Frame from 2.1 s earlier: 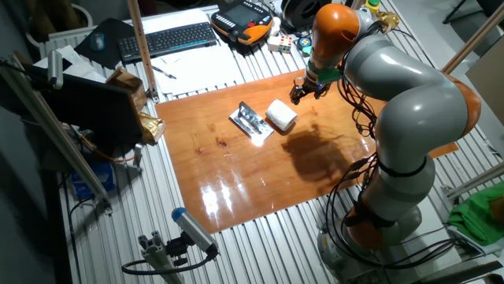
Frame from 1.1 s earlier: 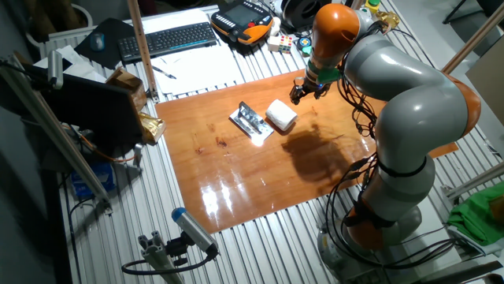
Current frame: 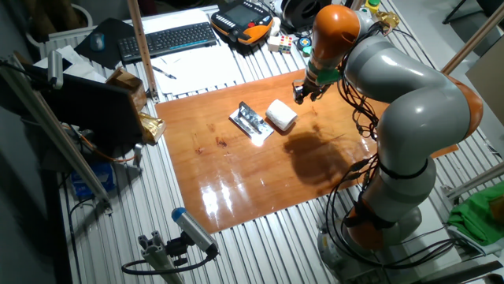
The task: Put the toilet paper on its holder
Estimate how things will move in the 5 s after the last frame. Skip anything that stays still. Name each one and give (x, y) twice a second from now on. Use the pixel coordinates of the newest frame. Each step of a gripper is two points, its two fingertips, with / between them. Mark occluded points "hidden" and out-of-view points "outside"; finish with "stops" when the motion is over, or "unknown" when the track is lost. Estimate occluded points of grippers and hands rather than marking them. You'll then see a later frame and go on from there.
robot gripper: (299, 104)/(313, 99) (302, 103)/(311, 97) (301, 103)/(310, 95) (299, 103)/(309, 95) (294, 103)/(304, 94) (289, 104)/(300, 95) (285, 106)/(296, 96) (281, 107)/(293, 98) (279, 108)/(291, 99) (279, 110)/(290, 100) (277, 112)/(289, 103)

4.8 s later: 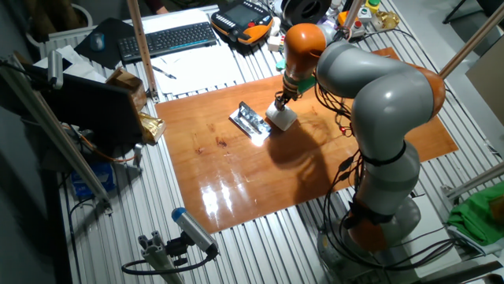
robot gripper: (278, 110)/(290, 101) (276, 115)/(287, 106) (276, 116)/(287, 106) (274, 115)/(287, 105) (273, 115)/(286, 105) (272, 115)/(285, 106) (272, 115)/(284, 106) (271, 118)/(283, 108) (270, 119)/(283, 110) (272, 119)/(280, 112) (273, 117)/(279, 112)

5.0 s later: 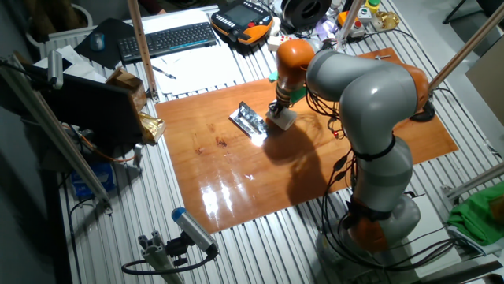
white toilet paper roll: (281, 116) (283, 114) (284, 115) (285, 117) (284, 121) (283, 126) (281, 129) (280, 130) stops
robot gripper: (273, 117)/(279, 112) (276, 115)/(281, 110) (276, 115)/(282, 110) (276, 118)/(282, 113) (276, 121)/(281, 117) (274, 127)/(279, 122) (272, 130)/(278, 125) stops

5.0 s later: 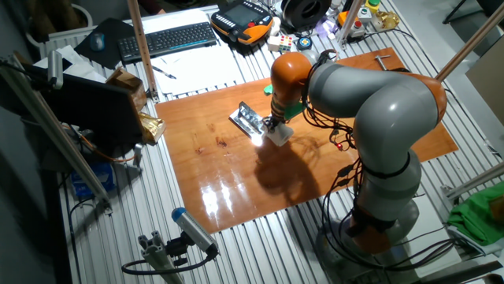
white toilet paper roll: (278, 132) (276, 134) (274, 134) (273, 134) (271, 134) (270, 134) (270, 133) (269, 132) stops
robot gripper: (269, 132)/(275, 127) (268, 134)/(273, 129) (265, 134)/(271, 129) (264, 134)/(270, 129) (263, 134)/(268, 129) (262, 134)/(267, 129) (261, 133)/(267, 128) (260, 132)/(266, 127) (259, 131)/(264, 126) stops

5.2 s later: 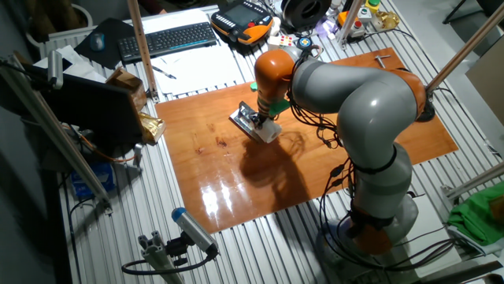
white toilet paper roll: (266, 129) (266, 129) (266, 129) (266, 129) (264, 128) (261, 127) (258, 124) (255, 123) stops
robot gripper: (257, 129)/(262, 124) (257, 129)/(262, 124) (257, 129)/(262, 124) (257, 129)/(263, 124) (255, 128)/(261, 123) (252, 127)/(257, 122) (248, 124)/(253, 120) (245, 123)/(251, 118) stops

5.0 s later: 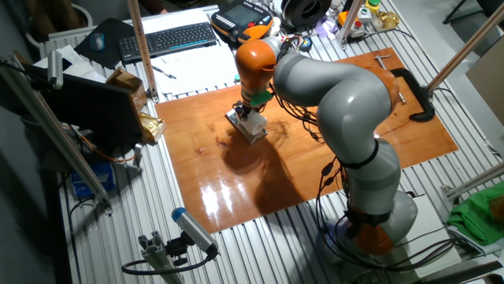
robot gripper: (243, 121)/(248, 116) (243, 120)/(248, 115) (240, 118)/(246, 114) (239, 118)/(245, 113) (238, 117)/(244, 112) (238, 116)/(243, 111) (237, 116)/(245, 110) (236, 117)/(247, 108) (235, 115)/(249, 106) (237, 112)/(251, 102) (240, 110)/(254, 101)

